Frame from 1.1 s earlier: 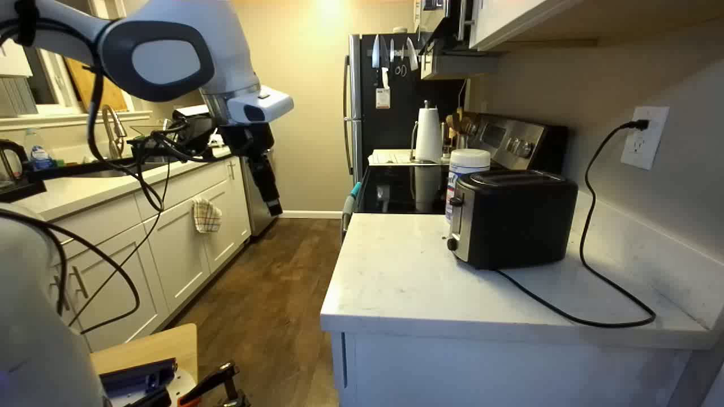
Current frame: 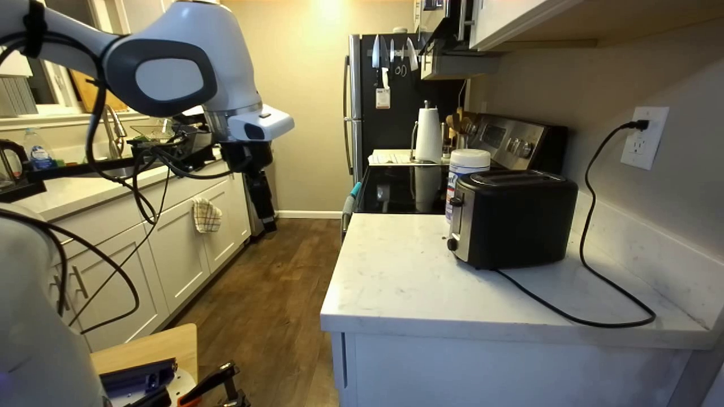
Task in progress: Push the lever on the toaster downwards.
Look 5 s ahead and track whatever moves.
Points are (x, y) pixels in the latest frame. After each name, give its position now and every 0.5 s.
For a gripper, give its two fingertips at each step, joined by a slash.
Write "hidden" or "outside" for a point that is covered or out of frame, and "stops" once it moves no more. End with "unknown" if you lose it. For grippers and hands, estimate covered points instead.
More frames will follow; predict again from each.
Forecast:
gripper: (272, 231)/(267, 210) (273, 227)/(268, 206) (293, 213)/(286, 194) (342, 193)/(334, 176) (379, 183)/(370, 168) (411, 180)/(404, 171) (422, 187)/(421, 186) (441, 197)/(441, 197) (455, 205)/(455, 205) stops

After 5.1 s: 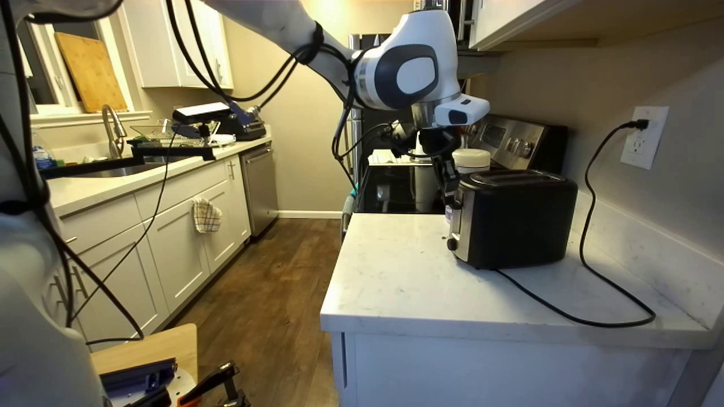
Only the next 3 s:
black toaster lever: (456, 206) (454, 217) (453, 230) stops
gripper: (450, 204)/(450, 204) (449, 217)/(449, 217) (448, 230)/(448, 230) (447, 232)/(447, 231) (449, 230)/(449, 230) (432, 221)/(432, 220) (368, 206)/(368, 206)

